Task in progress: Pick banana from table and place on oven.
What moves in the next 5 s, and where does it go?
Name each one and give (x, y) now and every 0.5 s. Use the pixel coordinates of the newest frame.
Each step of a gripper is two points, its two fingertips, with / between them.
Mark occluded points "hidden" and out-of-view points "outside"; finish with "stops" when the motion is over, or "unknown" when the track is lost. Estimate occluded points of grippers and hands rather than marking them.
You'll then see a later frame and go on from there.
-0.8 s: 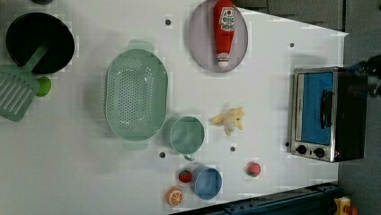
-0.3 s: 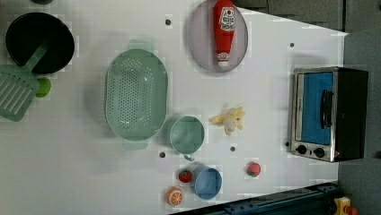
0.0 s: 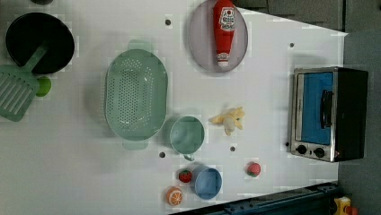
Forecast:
peeled toy banana: (229, 120) (229, 120) (229, 120) (229, 120) (230, 120) (230, 119) (235, 110) (277, 106) (332, 103) (369, 103) (375, 108)
black robot gripper: outside outside (265, 114)/(282, 132) (241, 111)/(258, 128) (227, 115)/(242, 128) (222, 121)/(235, 130) (229, 112)/(240, 119) (270, 108)/(282, 118) (324, 106)/(338, 119) outside (371, 110)/(379, 120)

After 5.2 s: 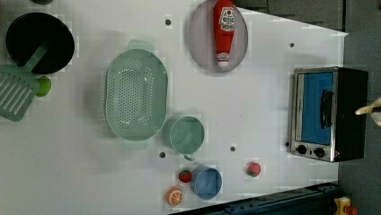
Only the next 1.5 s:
peeled toy banana: (374, 111) (374, 120) (361, 117) (361, 116)
black robot gripper: (371, 110)/(379, 120) (371, 119)/(379, 127) (366, 112)/(379, 125) outside

